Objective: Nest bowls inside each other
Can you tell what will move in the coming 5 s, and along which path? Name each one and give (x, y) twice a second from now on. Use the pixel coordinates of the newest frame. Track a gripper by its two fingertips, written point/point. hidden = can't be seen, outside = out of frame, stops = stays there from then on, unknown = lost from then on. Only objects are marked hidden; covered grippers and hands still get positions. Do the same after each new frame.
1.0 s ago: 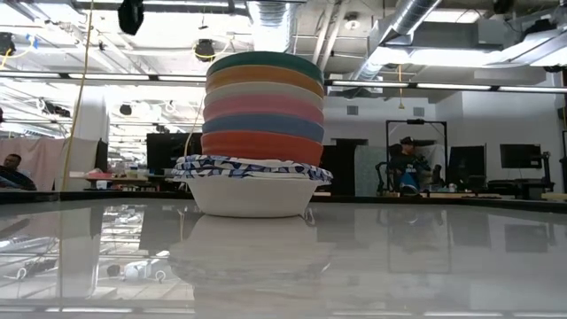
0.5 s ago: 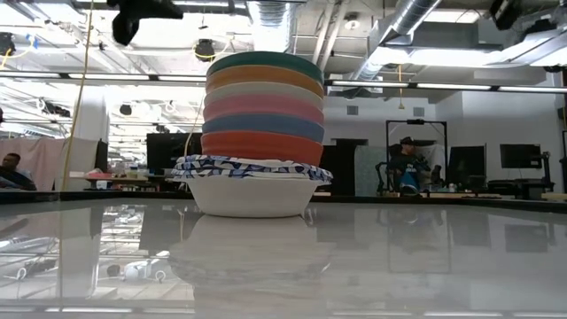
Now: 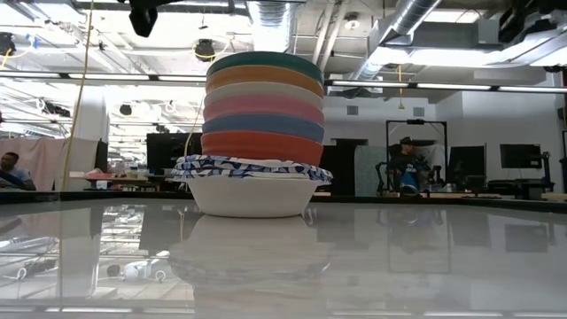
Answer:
left gripper: (178, 0)/(175, 0) (180, 10)/(177, 7) (162, 8)/(160, 5) (144, 7)/(143, 4) (144, 17)/(143, 14) (144, 28)/(143, 24) (146, 36)/(144, 32) (147, 55)/(145, 52) (147, 73)/(145, 70) (145, 84)/(143, 81) (144, 96)/(142, 92)
right gripper: outside (456, 17)/(459, 13) (456, 28)/(459, 24) (456, 39)/(459, 35) (455, 43)/(458, 40) (454, 47)/(457, 44) (453, 61)/(456, 57) (453, 76)/(455, 72) stops

